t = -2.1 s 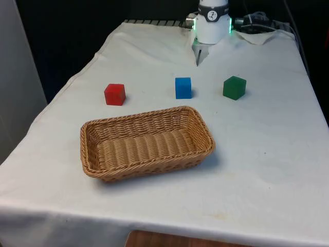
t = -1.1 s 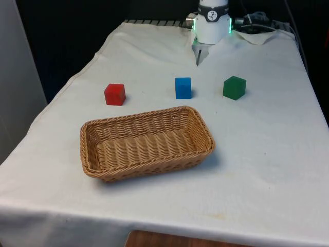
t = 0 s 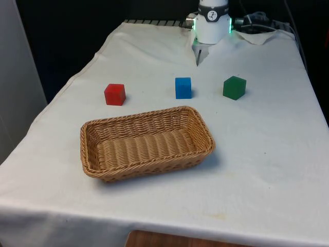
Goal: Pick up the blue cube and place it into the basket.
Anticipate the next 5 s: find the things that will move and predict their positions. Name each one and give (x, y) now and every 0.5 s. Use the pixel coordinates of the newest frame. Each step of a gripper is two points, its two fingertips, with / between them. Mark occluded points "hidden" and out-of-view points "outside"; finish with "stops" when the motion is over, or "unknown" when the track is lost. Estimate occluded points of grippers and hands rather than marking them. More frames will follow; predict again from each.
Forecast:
black two-finger gripper: outside outside (178, 28)/(212, 28) (174, 33)/(207, 33) (166, 42)/(199, 42) (163, 55)/(195, 55) (163, 67)/(194, 68) (164, 71)/(195, 72) (168, 76)/(199, 77) (169, 81)/(200, 82) (168, 86)/(198, 87)

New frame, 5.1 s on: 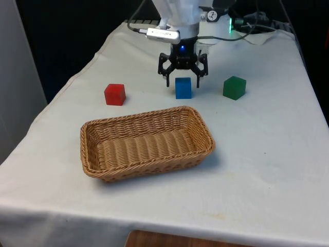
blue cube: (183, 88) (183, 88) (182, 88) (181, 85) (181, 74) (182, 59) (183, 53) (185, 58) (188, 64) (188, 71) (182, 82)
black two-finger gripper: (168, 86)/(198, 87) (168, 90)/(197, 91) (170, 91)/(193, 93) (172, 89)/(191, 90) (172, 78)/(191, 79) (172, 64)/(192, 64) (172, 58)/(194, 58) (174, 64)/(197, 64) (176, 69)/(199, 70) (176, 77)/(200, 78) (170, 88)/(195, 90)

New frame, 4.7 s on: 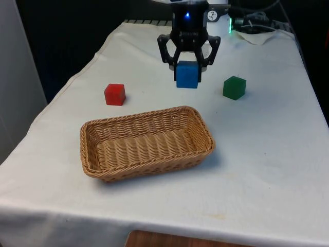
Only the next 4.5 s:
blue cube: (187, 75) (179, 87) (167, 103) (154, 118) (147, 130) (147, 135) (147, 140) (147, 143) stops
black two-finger gripper: (175, 80)/(199, 82) (167, 93)/(192, 96) (154, 108)/(179, 111) (142, 123)/(167, 126) (134, 133)/(160, 137) (132, 136)/(162, 140) (129, 139)/(164, 144) (128, 134)/(166, 139) (130, 116)/(169, 120) (131, 98)/(172, 101)

